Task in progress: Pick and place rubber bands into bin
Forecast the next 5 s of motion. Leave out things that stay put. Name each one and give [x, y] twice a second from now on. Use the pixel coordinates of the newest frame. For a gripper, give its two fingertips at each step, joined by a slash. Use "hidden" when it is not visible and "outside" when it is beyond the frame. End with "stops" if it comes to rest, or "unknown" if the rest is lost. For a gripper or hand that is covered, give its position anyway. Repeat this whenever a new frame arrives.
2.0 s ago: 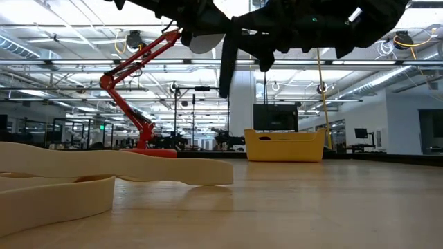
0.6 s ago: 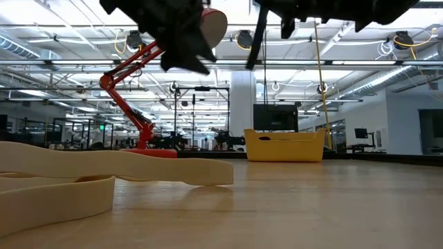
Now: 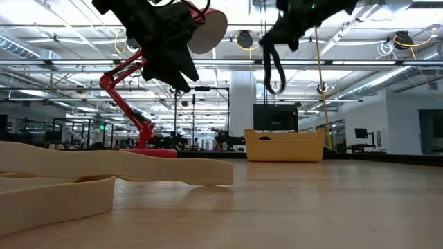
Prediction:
wide black rubber band: [274, 68] [280, 112] [278, 139] [276, 139] stops
robot's left gripper: [191, 91]/[198, 80] [191, 91]/[198, 80] [191, 91]/[199, 80] [191, 91]/[199, 81] [191, 91]/[199, 81] [191, 91]/[197, 81] [181, 110]/[169, 105] [143, 169]/[110, 169] [137, 181]/[118, 184] [129, 184]/[129, 184] [149, 147]/[149, 147]
robot's right gripper: [261, 43]/[261, 43] [272, 113]/[272, 113] [289, 136]/[289, 136] [285, 135]/[287, 134] [291, 135]/[294, 133] [275, 78]/[277, 81] [273, 54]/[273, 59] [273, 60]/[274, 63] [273, 73]/[274, 76] stops

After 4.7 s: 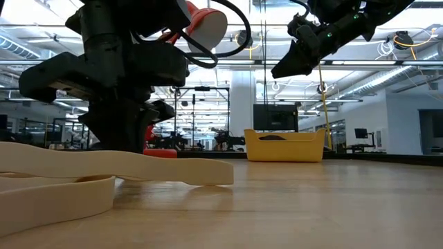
thin yellow rubber band: hidden [167, 121] [184, 107] [209, 86] [232, 70] [238, 67] [250, 73] [263, 91] [276, 109] [289, 126] hidden
robot's left gripper: [133, 178]/[133, 178] [166, 117]/[166, 117] [222, 54]/[222, 54] [237, 35]/[237, 35] [237, 36]/[237, 36] [238, 32]/[239, 31] [235, 39]/[238, 35] [207, 80]/[210, 75] [211, 77]/[214, 71] stops
robot's right gripper: [273, 72]/[274, 76] [272, 71]/[274, 75] [267, 39]/[265, 49] [258, 30]/[255, 41] [247, 35]/[244, 46] [244, 37]/[244, 37] [244, 36]/[244, 36] [263, 26]/[263, 26] [277, 65]/[277, 65] [287, 123]/[287, 123] [291, 135]/[293, 135]

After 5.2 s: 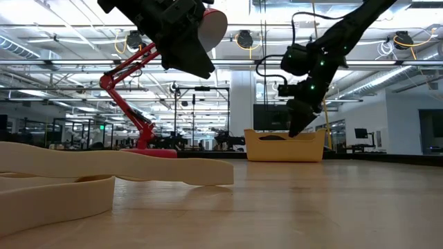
thin black rubber band: hidden hidden hidden hidden hidden hidden hidden [183, 104] [212, 89] [251, 68] [242, 70]
robot's left gripper: [211, 77]/[215, 71] [209, 77]/[210, 71] [149, 115]/[136, 112] [113, 172]/[91, 176] [98, 177]/[85, 179] [97, 181]/[90, 182] [109, 170]/[109, 170] [178, 99]/[178, 99] [231, 48]/[231, 48] [239, 35]/[239, 35] [237, 37]/[237, 37]
robot's right gripper: [292, 135]/[295, 133] [289, 93]/[295, 93] [291, 68]/[297, 72] [283, 63]/[289, 67] [283, 63]/[288, 67] [283, 63]/[288, 67] [283, 63]/[288, 67] [279, 45]/[278, 54] [276, 17]/[269, 29] [263, 37]/[259, 49] [247, 37]/[244, 48]

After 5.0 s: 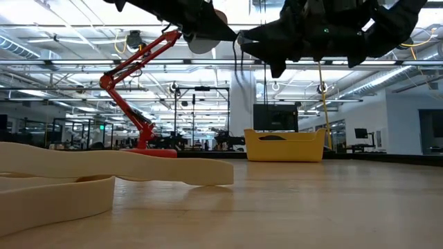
thin black rubber band: [242, 71] [232, 72] [228, 72] [247, 71] [268, 78] [280, 106] [291, 134] [293, 135] [295, 136] hidden hidden
robot's left gripper: [237, 37]/[237, 37] [236, 38]/[237, 38] [236, 39]/[237, 38] [223, 63]/[226, 59] [194, 94]/[197, 88] [197, 92]/[200, 86] [197, 92]/[200, 86] [197, 92]/[200, 86] [197, 92]/[200, 86] [197, 92]/[200, 86] [202, 88]/[205, 81]
robot's right gripper: [246, 37]/[244, 48] [235, 42]/[234, 47] [235, 45]/[235, 45] [240, 34]/[240, 34] [266, 41]/[266, 41] [278, 80]/[278, 80] [292, 125]/[292, 125] [305, 131]/[305, 131] [306, 130]/[306, 130] [295, 128]/[298, 128] [291, 113]/[297, 112]

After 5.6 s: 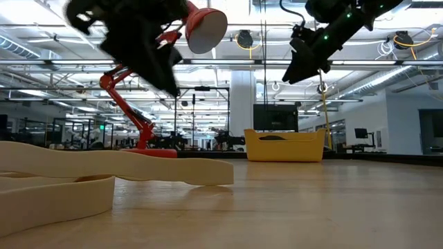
wide tan rubber band: [114, 165] [114, 165] [114, 165] [114, 166] [115, 166] [117, 157] [181, 126] [227, 103] [234, 93] [231, 90] [238, 93]
robot's left gripper: [181, 92]/[166, 85] [189, 105]/[172, 86] [194, 145]/[178, 132] [181, 177]/[163, 171] [161, 175]/[156, 172] [166, 161]/[165, 161] [215, 83]/[215, 83] [242, 64]/[242, 64] [241, 65]/[242, 65] stops
robot's right gripper: [285, 80]/[291, 82] [278, 85]/[284, 89] [277, 82]/[282, 86] [277, 81]/[282, 84] [277, 81]/[282, 84] [273, 73]/[276, 80] [272, 36]/[267, 50] [267, 46]/[262, 58] [254, 63]/[250, 76] [250, 52]/[244, 67] [249, 57]/[246, 64]

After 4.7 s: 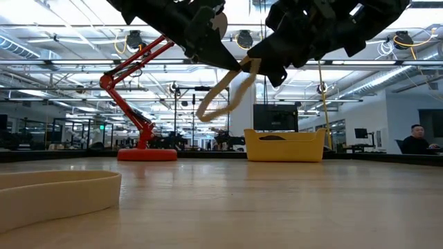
wide tan rubber band: [230, 89] [244, 95] [258, 101] [264, 102] [296, 95] [301, 124] [296, 132] [300, 138] stops
robot's left gripper: [240, 68]/[241, 68] [240, 68]/[241, 68] [240, 69]/[241, 68] [212, 100]/[215, 96] [211, 101]/[216, 96] [212, 101]/[217, 96] [212, 100]/[217, 95] [213, 100]/[218, 95] [213, 100]/[218, 93] [200, 86]/[183, 76] [152, 134]/[102, 123]
robot's right gripper: [250, 53]/[245, 67] [247, 60]/[247, 61] [248, 61]/[247, 61] [260, 66]/[260, 66] [285, 71]/[285, 71] [287, 107]/[287, 107] [289, 132]/[289, 132] [290, 133]/[293, 132] [290, 100]/[295, 100] [290, 68]/[294, 70] [287, 74]/[292, 76]

